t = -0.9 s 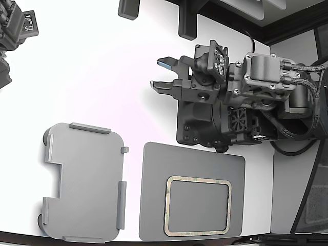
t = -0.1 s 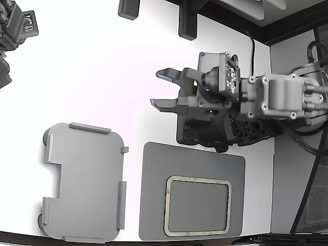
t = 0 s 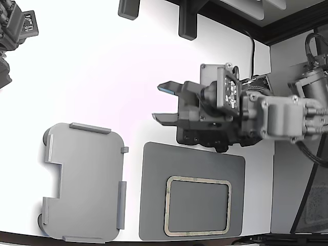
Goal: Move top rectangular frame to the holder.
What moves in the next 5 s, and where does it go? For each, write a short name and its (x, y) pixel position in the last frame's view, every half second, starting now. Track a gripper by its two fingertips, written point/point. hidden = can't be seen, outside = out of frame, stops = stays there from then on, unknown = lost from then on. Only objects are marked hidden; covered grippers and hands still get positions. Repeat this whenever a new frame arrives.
thin beige rectangular frame: (198, 207) (198, 207) (198, 207) (198, 207) (198, 207) (198, 207) (199, 207) (200, 209) (185, 219) (149, 225) (120, 207)
right gripper: (158, 87)/(152, 116) (172, 154)/(171, 180) (192, 177)/(191, 198) (194, 176)/(193, 195) (191, 173)/(190, 189) (190, 174)/(189, 186) (188, 178)/(188, 183) (190, 179)/(190, 184) (183, 184)/(181, 189) (161, 187)/(157, 191) (140, 177)/(137, 180)

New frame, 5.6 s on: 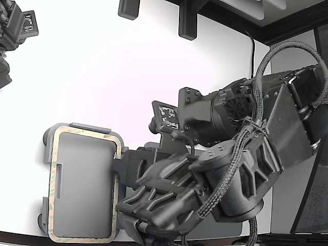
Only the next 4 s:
right gripper: (114, 165)/(112, 166) (117, 162)/(115, 163) (119, 160)/(117, 161) (118, 161)/(116, 162) (117, 162)/(115, 164) (117, 159)/(113, 162) (124, 130)/(116, 136) (150, 64)/(141, 83) (156, 62)/(149, 84)

